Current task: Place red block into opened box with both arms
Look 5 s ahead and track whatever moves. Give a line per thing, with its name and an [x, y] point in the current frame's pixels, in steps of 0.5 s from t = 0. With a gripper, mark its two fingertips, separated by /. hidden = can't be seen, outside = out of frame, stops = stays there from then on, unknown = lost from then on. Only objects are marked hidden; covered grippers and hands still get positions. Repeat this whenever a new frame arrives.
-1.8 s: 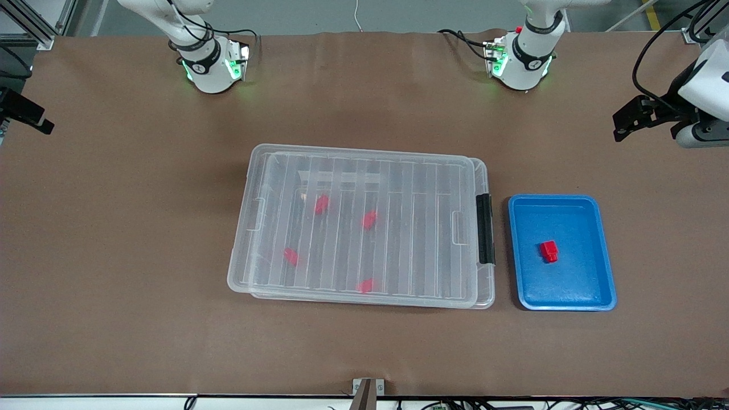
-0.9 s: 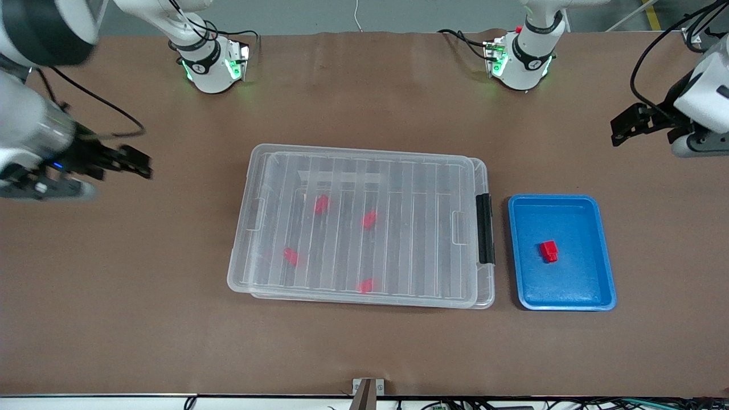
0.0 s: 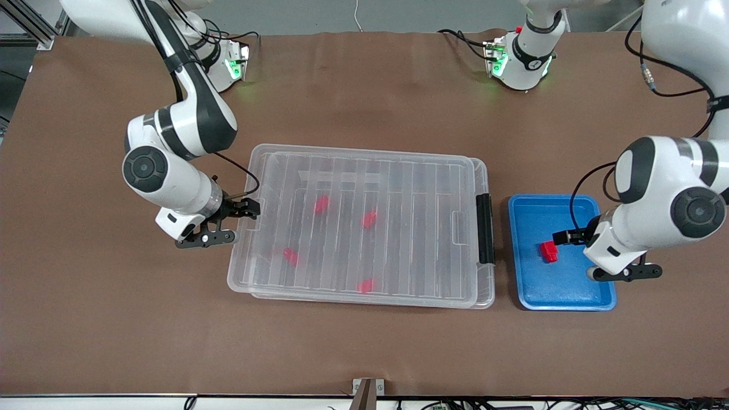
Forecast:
clear plastic lid: [358, 224] [358, 224] [333, 224] [308, 224] [287, 223] stops
robot's left gripper: [559, 241]/[596, 238] [548, 247]/[581, 241] [545, 254]/[576, 248] [538, 255]/[568, 249] [538, 255]/[561, 250] [552, 263]/[563, 261] [526, 237]/[541, 236] [440, 233]/[453, 232] [424, 234]/[436, 234] [422, 234]/[438, 233] [427, 248]/[461, 245]
robot's right gripper: [220, 220]/[254, 216] [218, 222]/[252, 219] [195, 226]/[229, 223] [171, 223]/[204, 222] [141, 222]/[175, 221] [124, 224]/[160, 224] [38, 175]/[82, 181] [3, 124]/[50, 131] stops

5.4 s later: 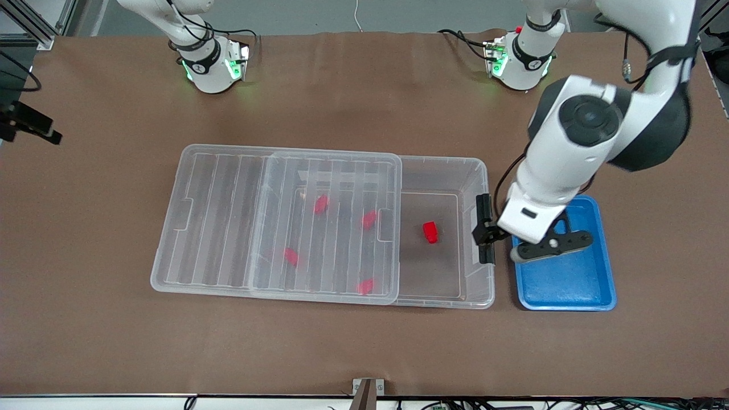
clear plastic lid: [282, 223] [282, 223] [283, 223] [298, 224] [325, 225] [347, 226] [354, 226] stops
robot's left gripper: [486, 245]/[527, 237] [568, 205]/[617, 198] [615, 166]/[671, 167] [634, 136]/[690, 140] [628, 135]/[682, 140] [618, 133]/[672, 140] stops
robot's right gripper: [20, 141]/[62, 142] [118, 210]/[129, 207] [166, 203]/[166, 203] [185, 201]/[186, 201] [212, 203]/[213, 203] [233, 202]/[233, 202] [241, 204]/[241, 204] [243, 204]/[243, 204] [183, 207]/[197, 202] [77, 165]/[120, 165] outside/[45, 116]

